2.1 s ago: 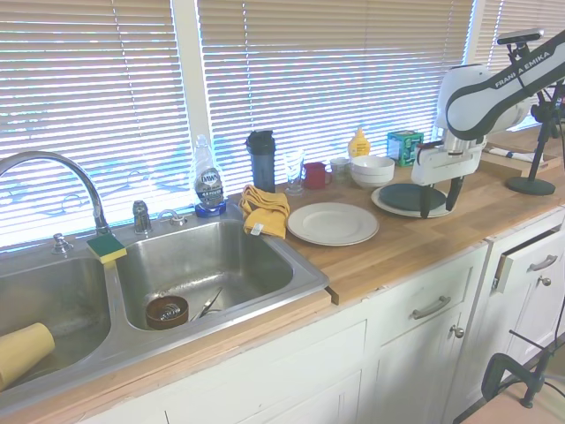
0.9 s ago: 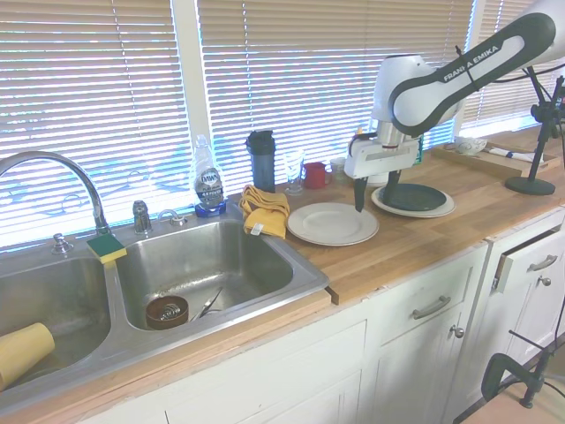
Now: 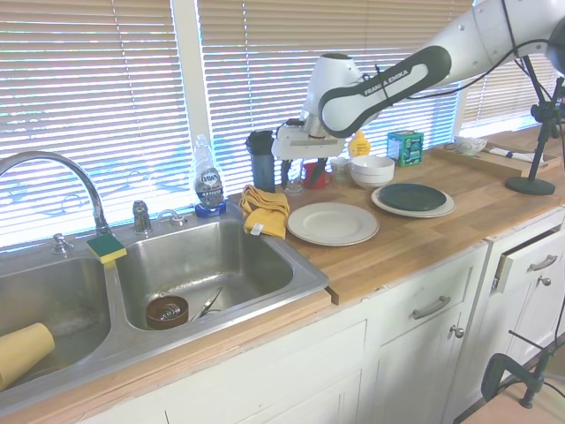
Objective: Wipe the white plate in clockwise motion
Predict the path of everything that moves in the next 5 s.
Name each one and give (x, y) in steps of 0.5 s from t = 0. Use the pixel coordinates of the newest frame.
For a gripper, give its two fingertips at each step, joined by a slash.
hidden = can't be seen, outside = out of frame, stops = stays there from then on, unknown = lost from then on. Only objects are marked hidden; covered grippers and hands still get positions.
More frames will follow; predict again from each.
yellow towel: (264, 211) (264, 211) (263, 213) (263, 214) (263, 216) (263, 217) (262, 217) (255, 210) (263, 187) (281, 157) (305, 121)
gripper: (310, 182)/(285, 184) (293, 177)/(269, 178) (291, 194)/(267, 195) (282, 203)/(258, 202) (283, 205)/(258, 204) (277, 204)/(263, 204) (270, 203)/(263, 202) (258, 185)/(258, 185) (264, 145)/(264, 145) (287, 102)/(287, 102) (307, 64)/(307, 64)

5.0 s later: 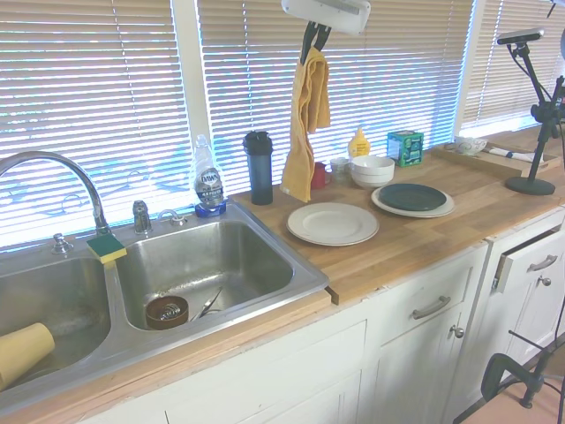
yellow towel: (305, 121) (319, 123) (341, 159) (342, 184) (341, 205) (336, 213) (335, 217) (339, 216) (343, 215) (338, 217) (322, 213)
large white plate: (333, 223) (333, 223) (333, 223) (333, 223) (333, 223) (332, 223) (330, 223) (327, 220) (325, 218) stops
gripper: (307, 64)/(307, 64) (326, 64)/(326, 64) (346, 104)/(346, 104) (353, 152)/(353, 152) (339, 183)/(339, 183) (322, 211)/(322, 211) (309, 208)/(309, 208) (319, 197)/(319, 197) (335, 203)/(335, 203) (321, 213)/(321, 213) (305, 210)/(305, 210)

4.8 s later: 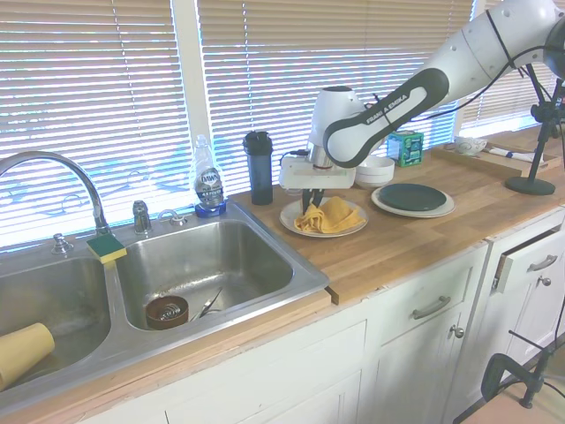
yellow towel: (328, 217) (313, 208) (327, 201) (339, 204) (348, 211) (338, 216) (323, 198) (339, 165) (375, 131) (396, 139) (413, 158)
gripper: (310, 213)/(310, 213) (302, 199)/(302, 199) (317, 190)/(317, 190) (333, 195)/(333, 195) (330, 207)/(330, 207) (319, 210)/(319, 210) (312, 171)/(312, 171) (347, 109)/(347, 109) (384, 70)/(384, 70) (412, 70)/(412, 70) (427, 98)/(427, 98)

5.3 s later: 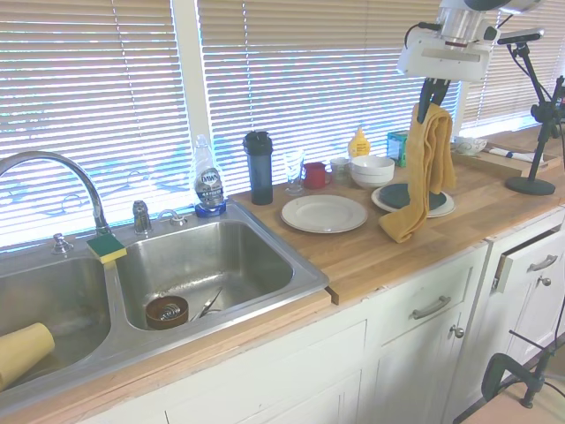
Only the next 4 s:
yellow towel: (423, 170) (410, 192) (398, 214) (386, 237) (378, 243) stops
gripper: (426, 116)/(426, 116) (410, 140)/(410, 140) (391, 176)/(391, 176) (372, 216)/(372, 216) (338, 229)/(338, 229) (347, 243)/(347, 243) (349, 243)/(349, 243) (352, 237)/(352, 237) (356, 226)/(347, 228)

